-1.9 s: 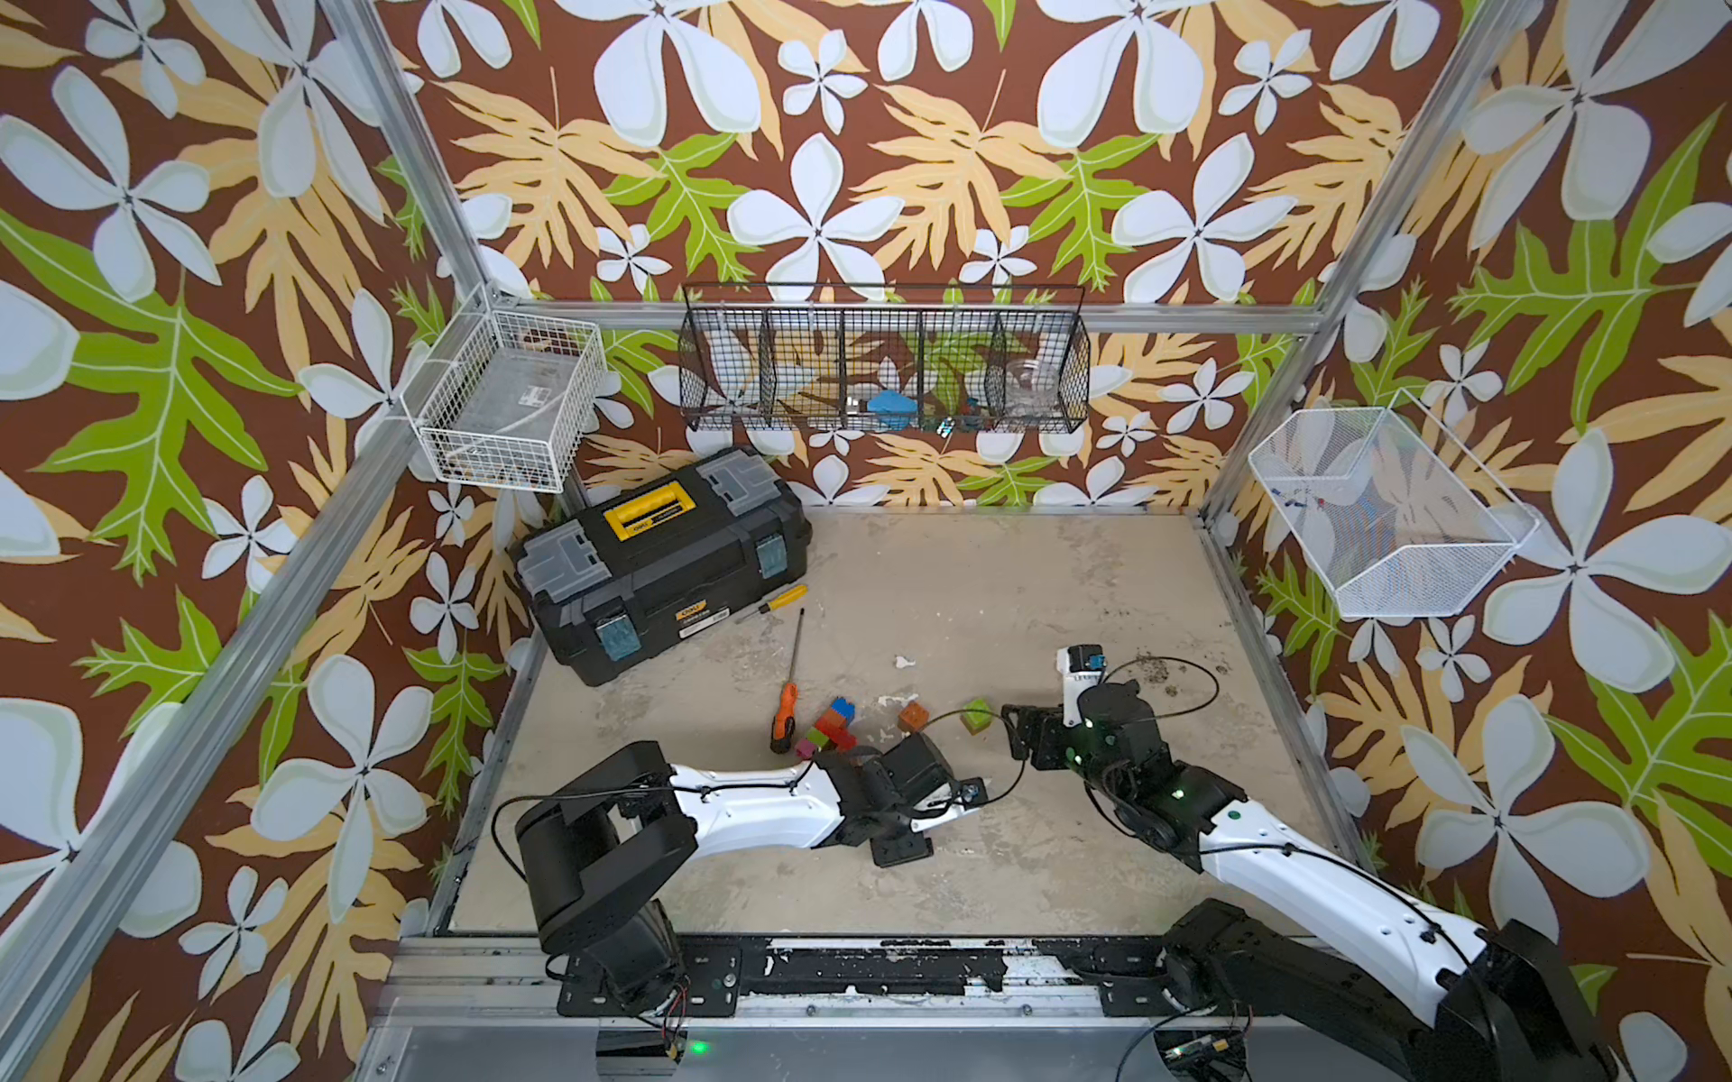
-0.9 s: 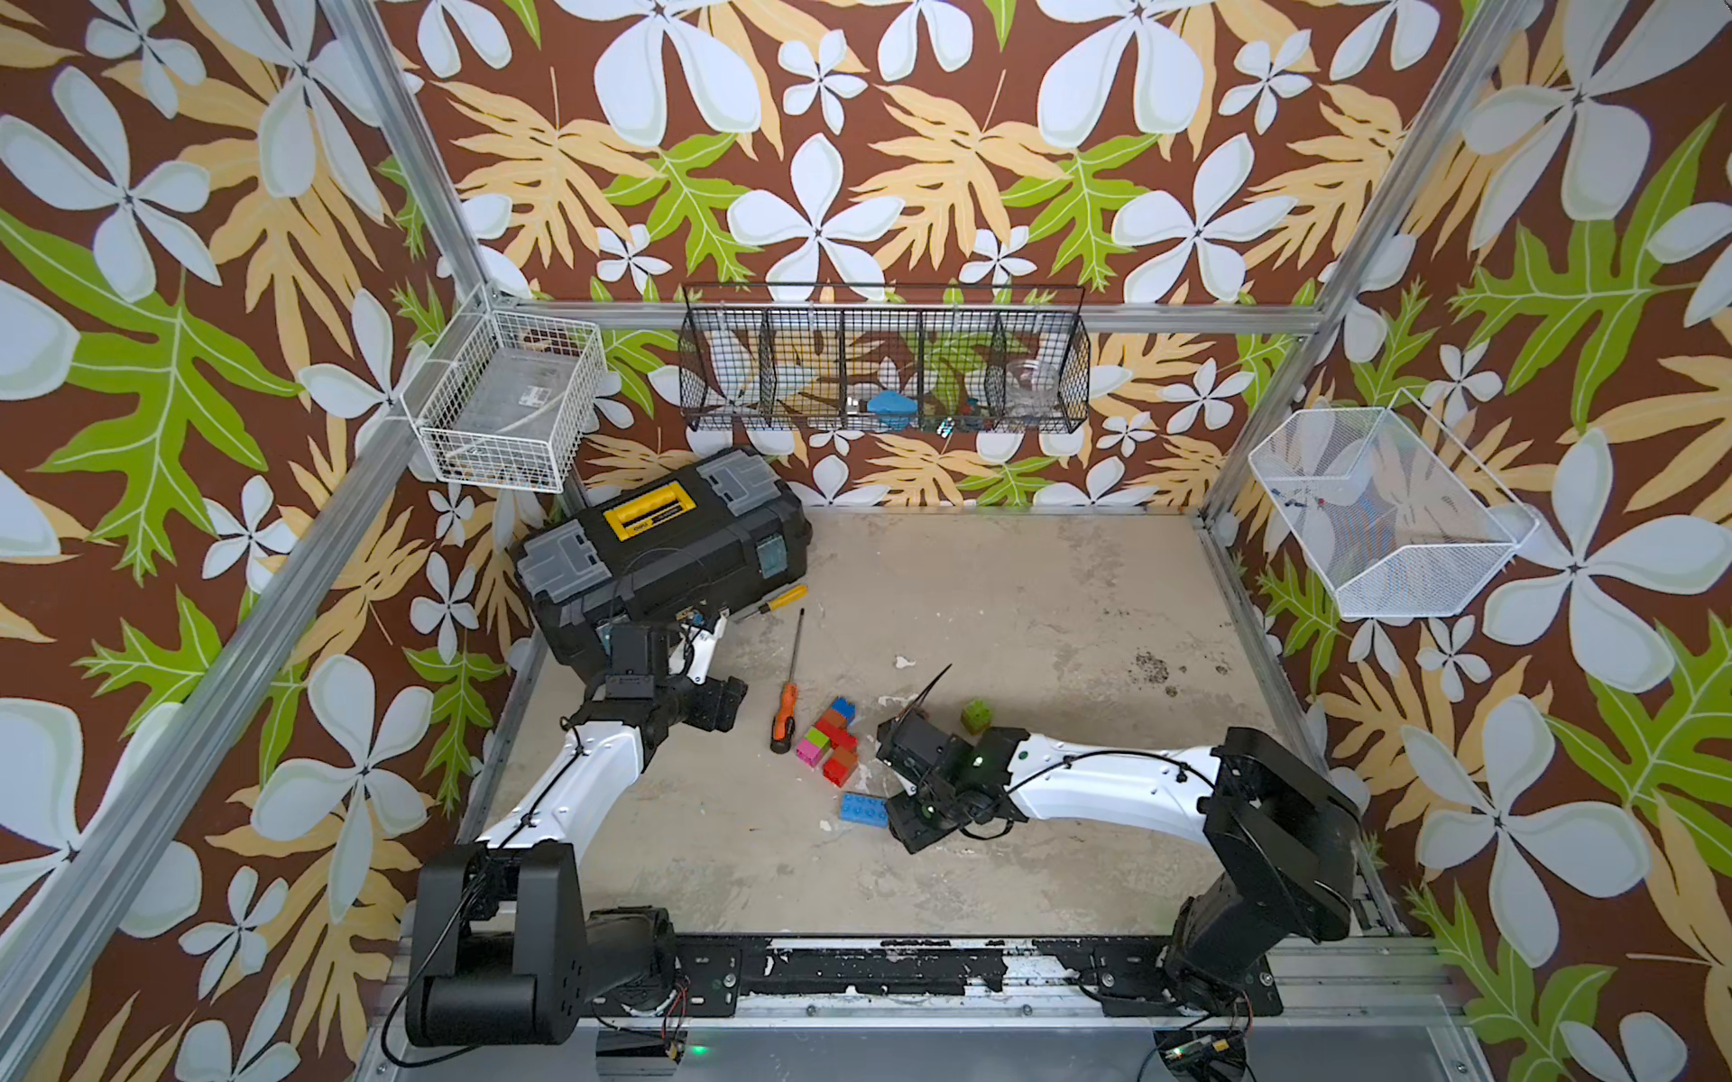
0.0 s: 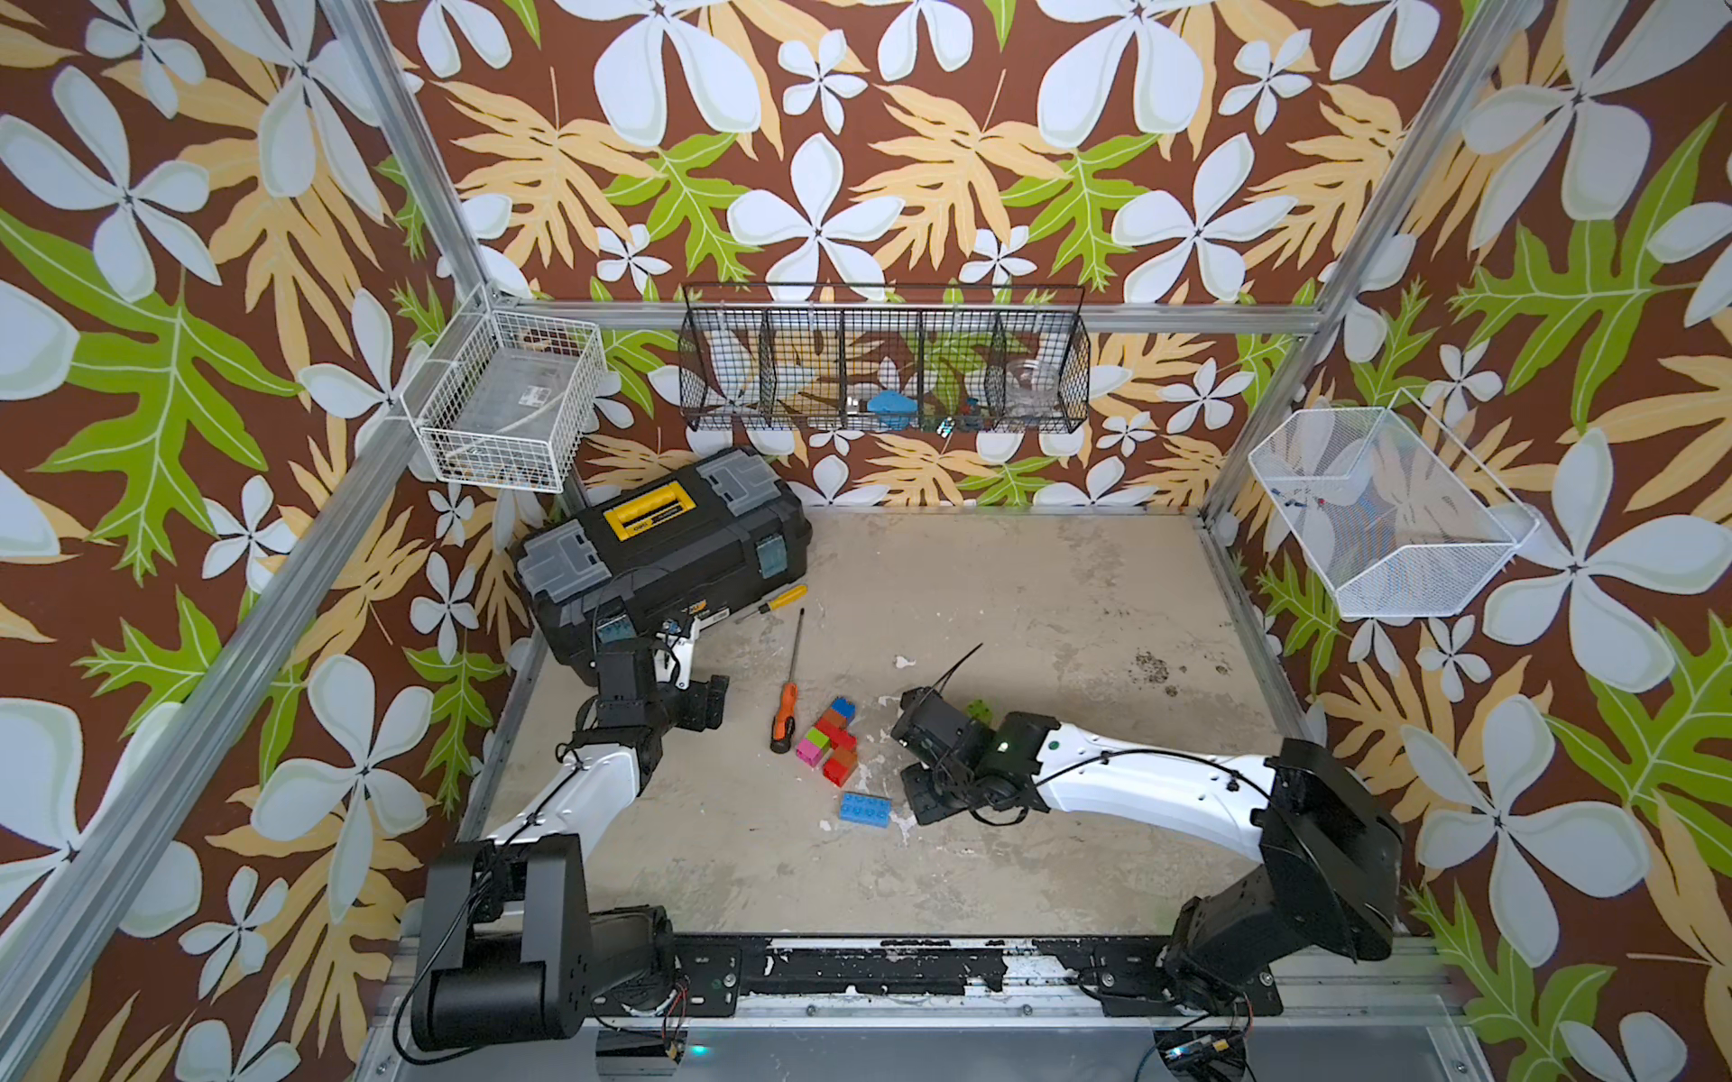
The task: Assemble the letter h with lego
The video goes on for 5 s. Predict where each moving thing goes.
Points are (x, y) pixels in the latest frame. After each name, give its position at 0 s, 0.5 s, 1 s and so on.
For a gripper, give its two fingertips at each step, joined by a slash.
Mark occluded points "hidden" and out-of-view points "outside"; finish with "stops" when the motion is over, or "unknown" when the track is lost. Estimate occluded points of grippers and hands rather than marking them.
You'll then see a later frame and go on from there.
long light blue lego brick: (863, 806) (863, 806) (863, 806) (863, 806) (863, 806) (863, 806) (863, 806) (884, 811) (905, 816) stops
robot's right gripper: (912, 796)/(931, 789) (918, 773)/(939, 773) (921, 774)/(941, 775) (936, 749)/(955, 750) (972, 775)/(1010, 773) (908, 782)/(945, 756) (862, 828)/(884, 787) (896, 832)/(907, 814) (911, 831)/(945, 806) (956, 770)/(994, 746) (967, 775)/(985, 762)

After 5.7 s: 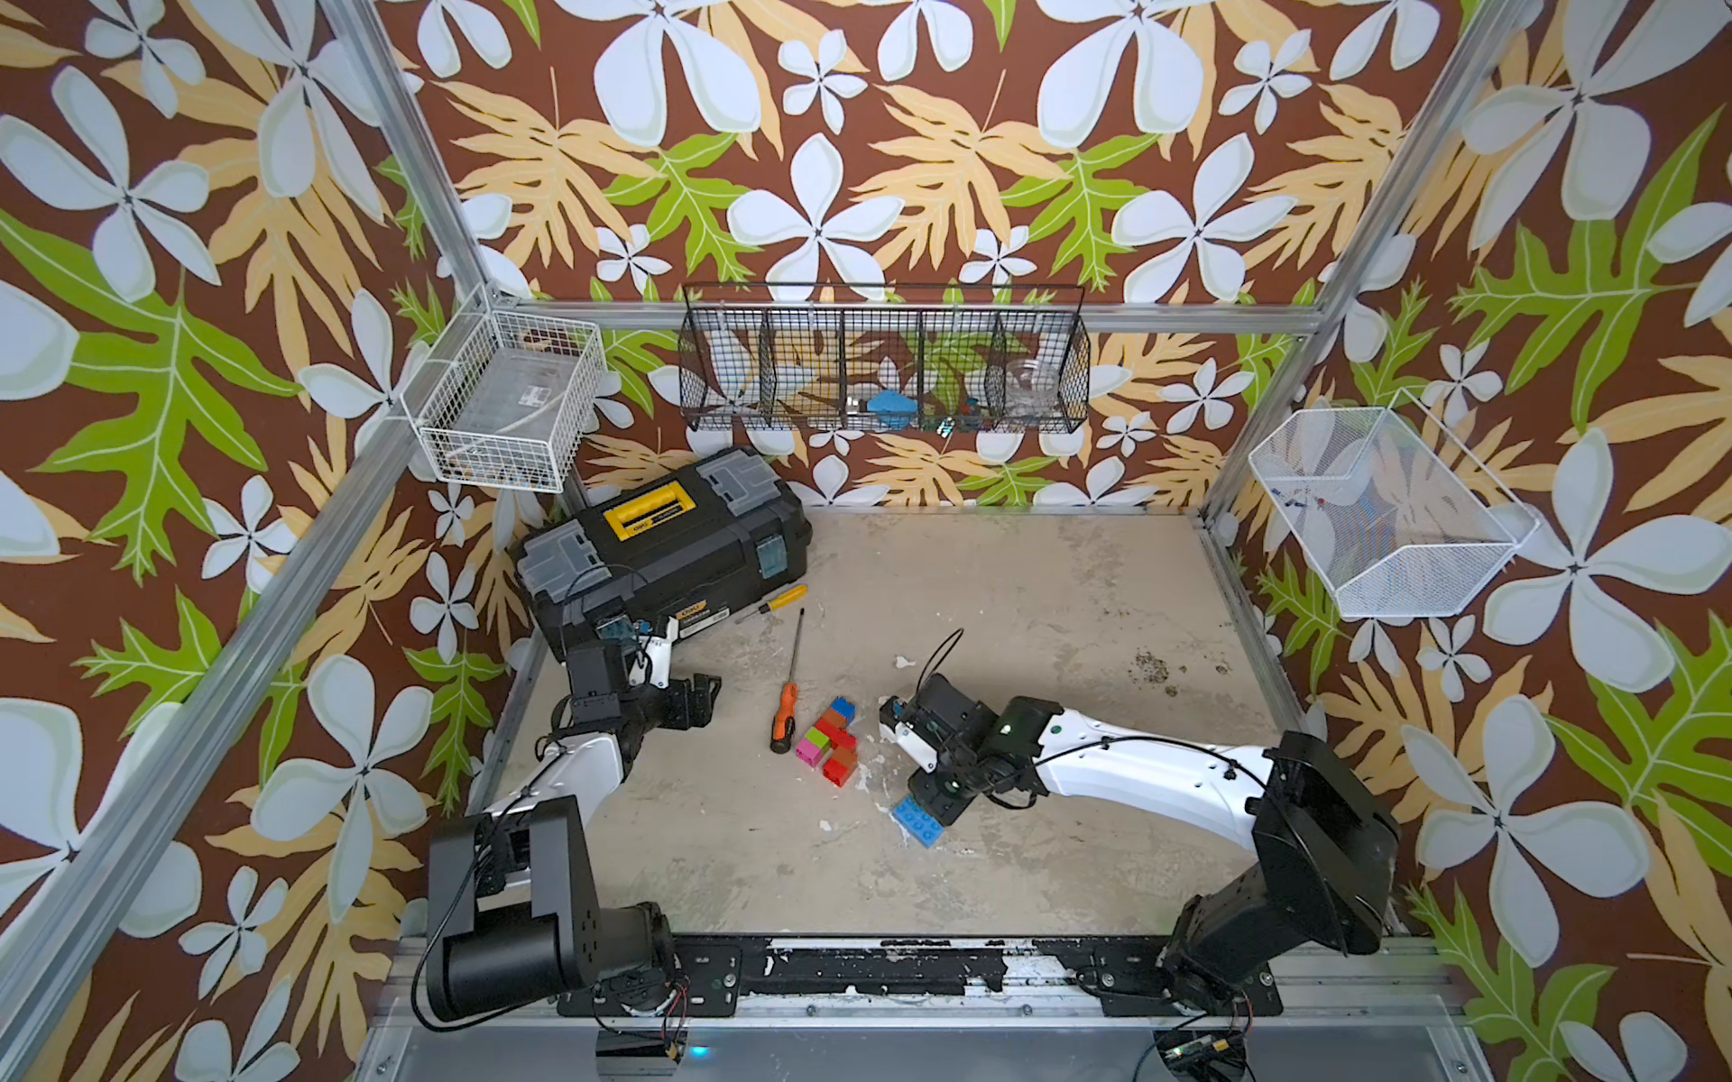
long light blue lego brick: (917, 820) hidden hidden hidden (988, 711) (994, 714) stops
robot's right gripper: (918, 800)/(933, 784) (901, 815)/(915, 799) (892, 818)/(906, 801) (892, 820)/(905, 803) (958, 706)/(975, 694) (978, 705)/(994, 694) stops

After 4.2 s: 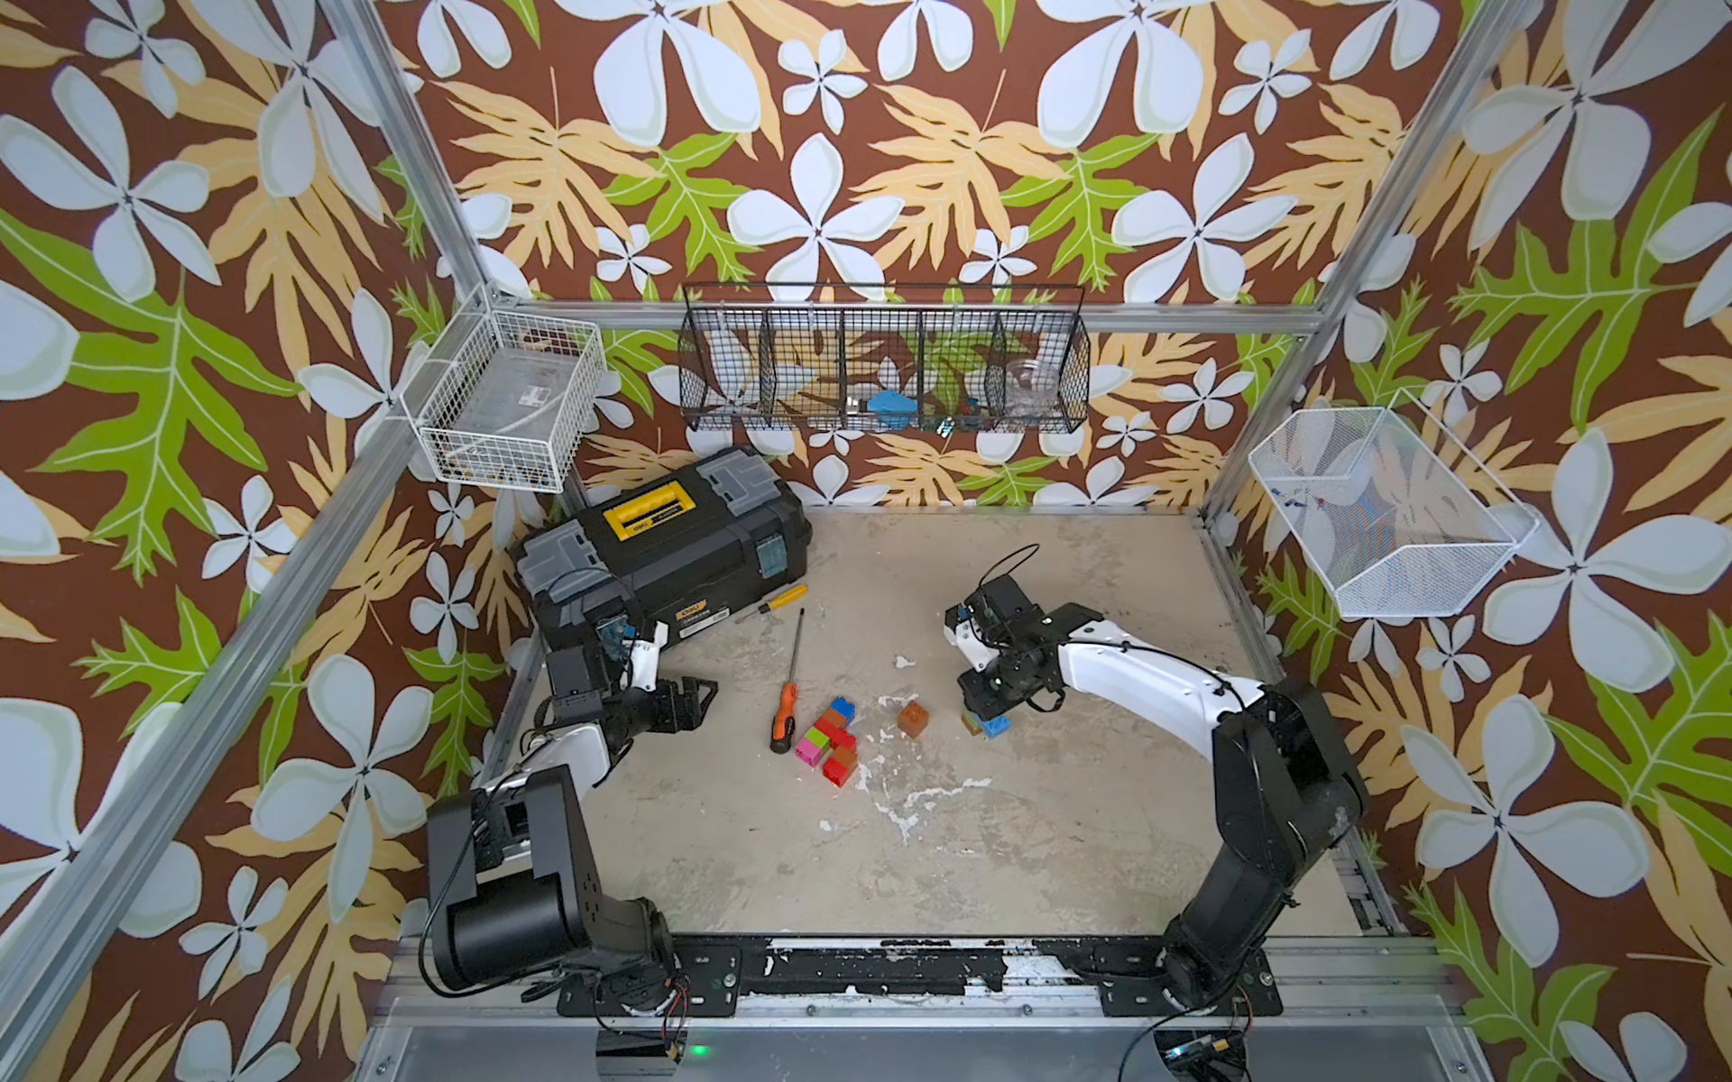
long light blue lego brick: (988, 717) (994, 721) (1000, 724) (1012, 738) (1013, 743) (1015, 752) (1018, 761) (1018, 767) (1018, 774) stops
lime green lego brick: (971, 720) (976, 723) (981, 727) (992, 741) (993, 746) (996, 753) (999, 761) stops
robot's right gripper: (969, 707)/(986, 698) (970, 709)/(987, 700) (982, 716)/(1000, 706) (989, 728)/(1006, 719) (990, 731)/(1008, 723) (996, 739)/(1015, 731) (998, 750)/(1017, 742) (1000, 756)/(1020, 748) (997, 756)/(1017, 750) (1004, 757)/(1025, 751) (1003, 766)/(1024, 762)

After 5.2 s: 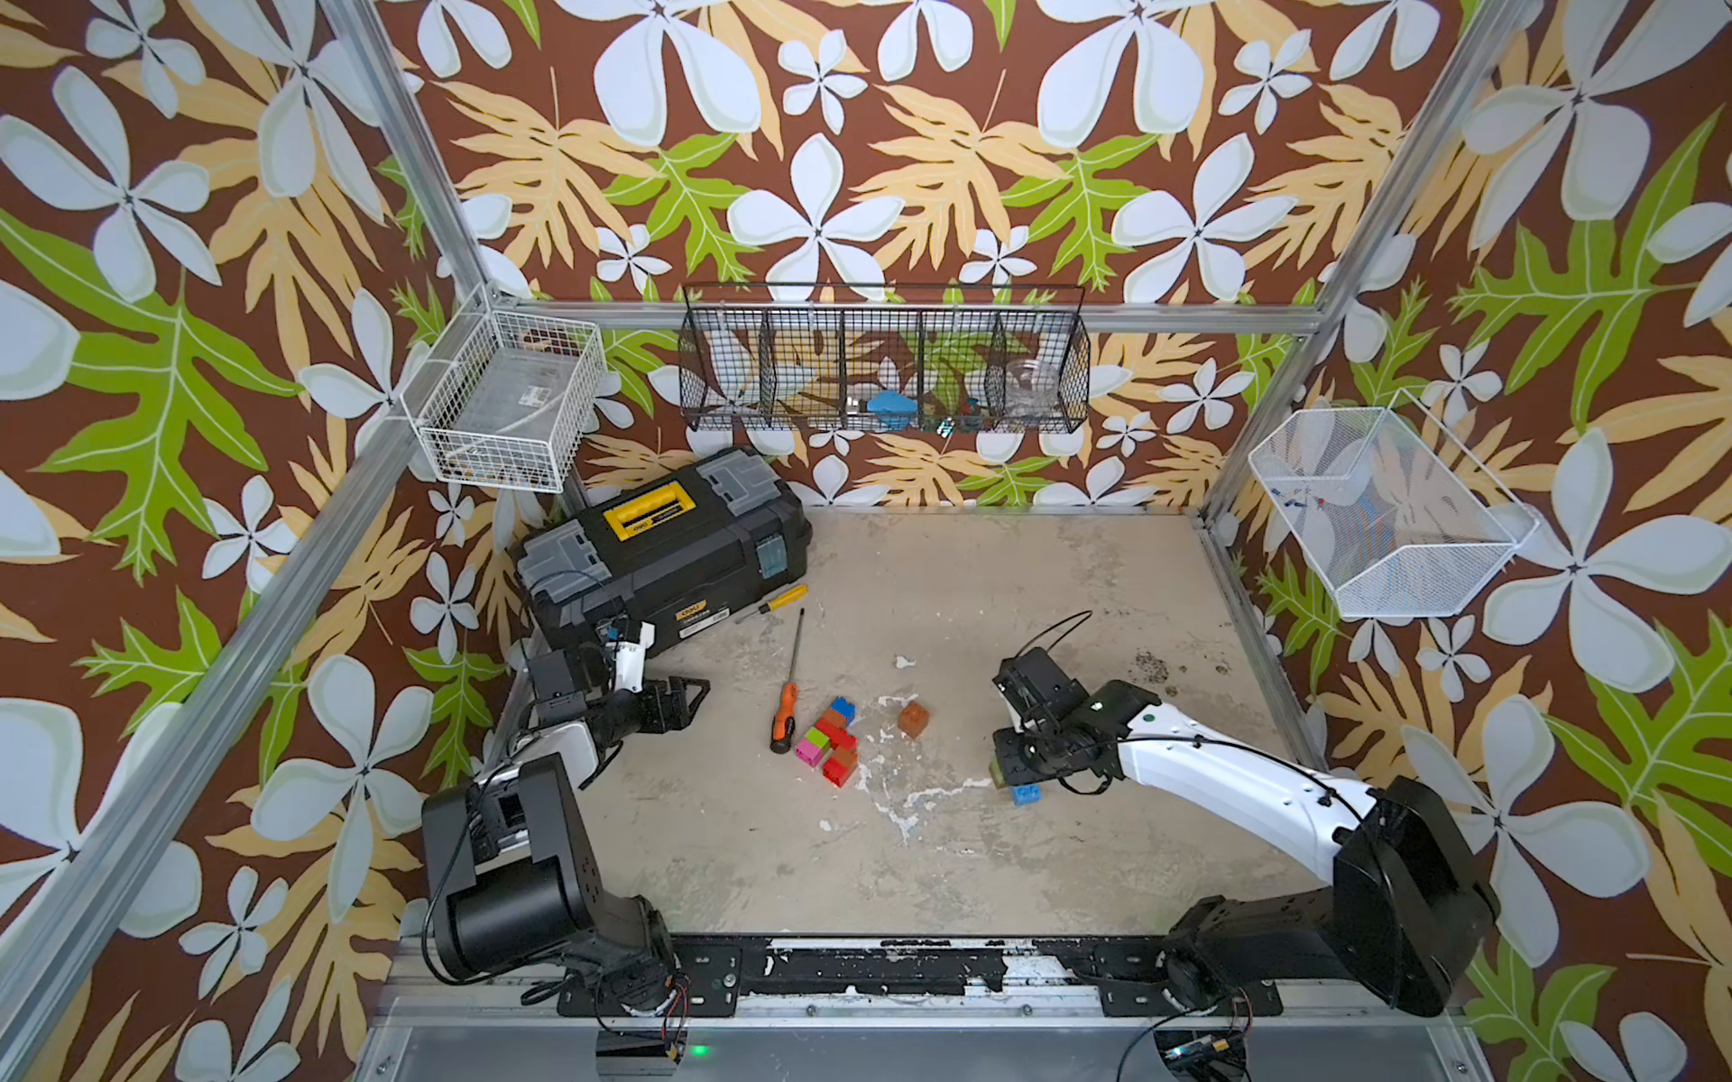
robot's right gripper: (1003, 764)/(1024, 760) (1003, 760)/(1024, 756) (999, 757)/(1020, 754) (997, 762)/(1018, 758) (998, 768)/(1019, 763) (989, 764)/(1009, 758) (977, 759)/(997, 753) (900, 669)/(918, 658) (873, 692)/(885, 676) stops

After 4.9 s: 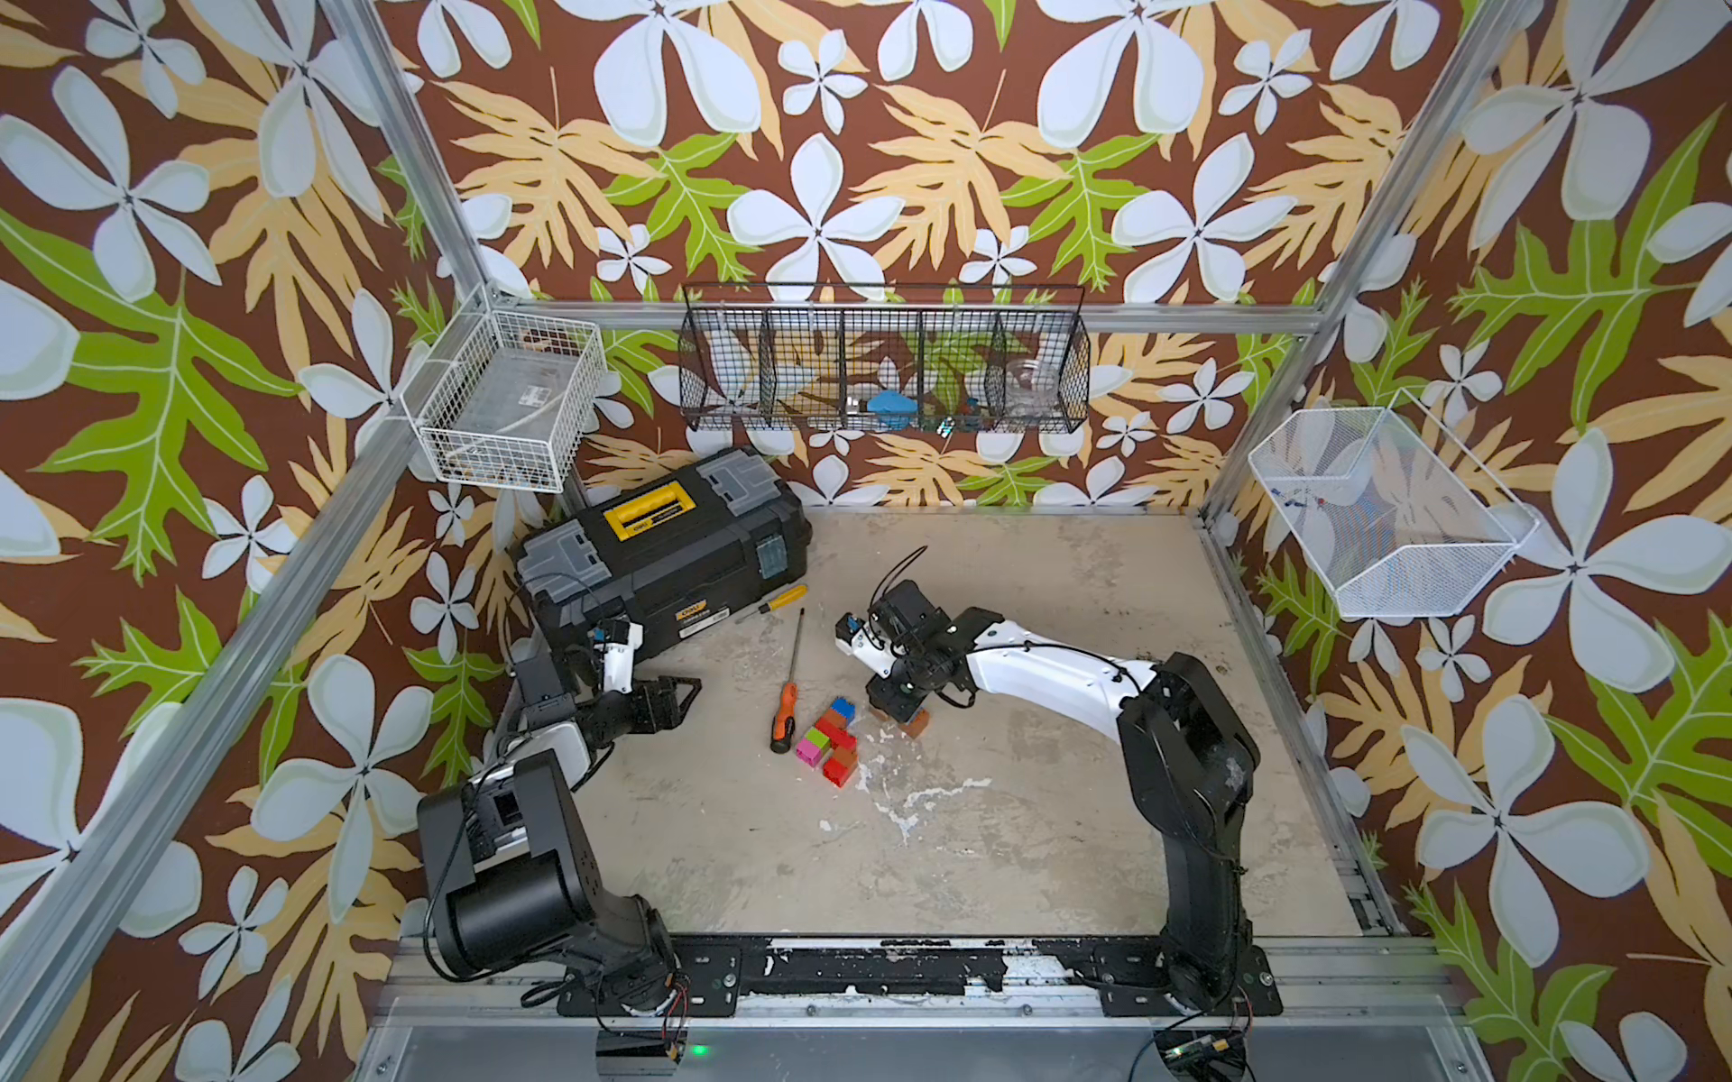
pink lego brick: hidden hidden hidden hidden hidden (885, 679) (882, 683) (878, 689) (873, 695) (871, 720) (871, 749)
dark green lego brick: hidden hidden hidden hidden hidden (882, 695) hidden hidden hidden hidden (874, 733)
brown lego brick: (912, 720) (912, 720) (912, 720) (912, 720) (912, 720) (912, 720) hidden hidden hidden hidden (877, 692)
robot's left gripper: (657, 685)/(698, 684) (657, 685)/(698, 684) (658, 685)/(698, 683) (661, 663)/(702, 668) (817, 611)/(850, 629) (850, 635)/(886, 645) (855, 648)/(889, 656) (860, 650)/(893, 660) (862, 655)/(894, 663) (866, 652)/(896, 660) (825, 617)/(857, 624)
robot's right gripper: (874, 703)/(886, 688) (878, 700)/(890, 685) (876, 703)/(891, 684) (873, 691)/(896, 666) (916, 710)/(942, 715) (906, 698)/(931, 712) (910, 698)/(921, 705) (910, 702)/(919, 708) (900, 706)/(909, 712) (903, 705)/(911, 710) (891, 699)/(915, 696)

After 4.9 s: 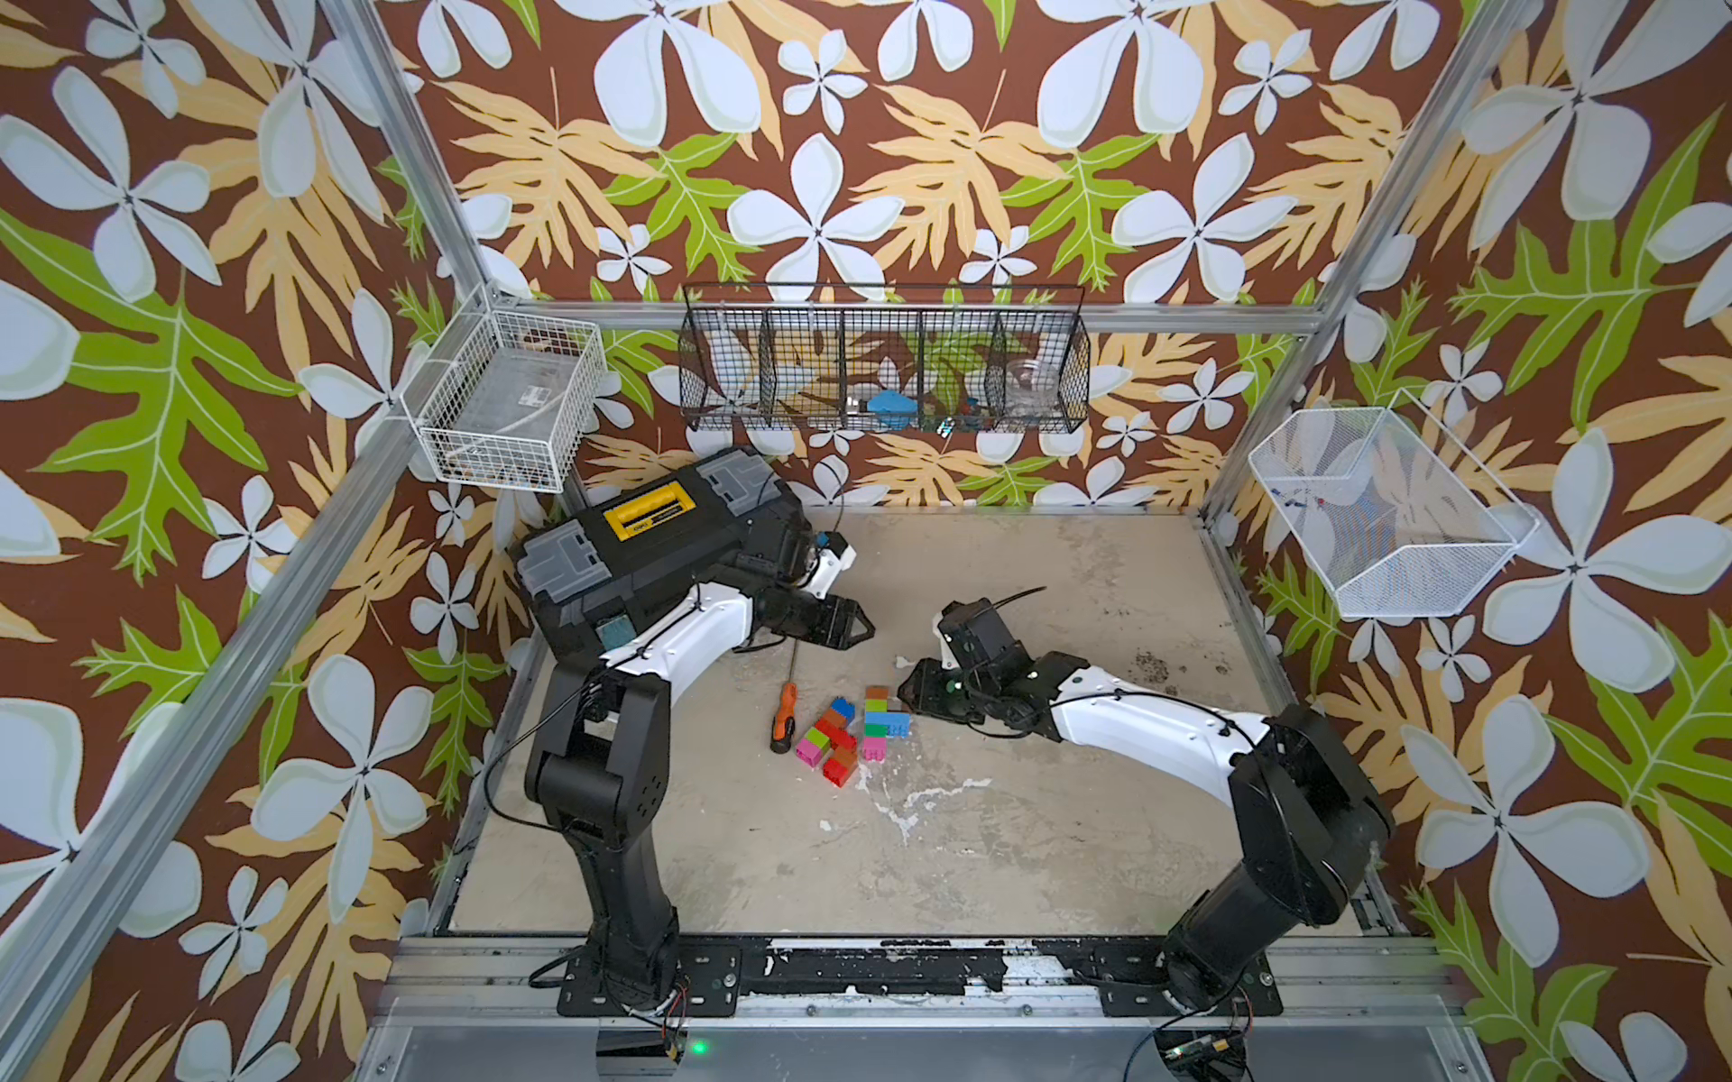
long light blue lego brick: (885, 725) (885, 725) (885, 725) (885, 725) (880, 722) (877, 730) (875, 729) (873, 729) (871, 728) (887, 715) (896, 688)
pink lego brick: (871, 749) (871, 749) (871, 749) (871, 749) (869, 749) (858, 755) (858, 742) (858, 729) (858, 717) hidden (871, 671)
brown lego brick: (877, 692) (877, 692) (877, 692) hidden hidden hidden hidden hidden (912, 695) stops
robot's left gripper: (842, 625)/(873, 632) (786, 644)/(818, 650) (784, 646)/(816, 659) (784, 648)/(816, 662) (790, 642)/(820, 662) (810, 649)/(818, 719) (850, 709)/(823, 781) (868, 717)/(845, 756) (872, 708)/(858, 730) (878, 698)/(866, 720) (880, 664)/(873, 687)
robot's right gripper: (899, 693)/(916, 698) (910, 747)/(923, 716) (902, 742)/(907, 713) (900, 735)/(902, 715) (891, 739)/(892, 725) (884, 767)/(887, 758) (885, 783)/(889, 779) (873, 760)/(877, 758) (880, 744)/(885, 743) (890, 717)/(899, 714) (940, 668)/(957, 668)

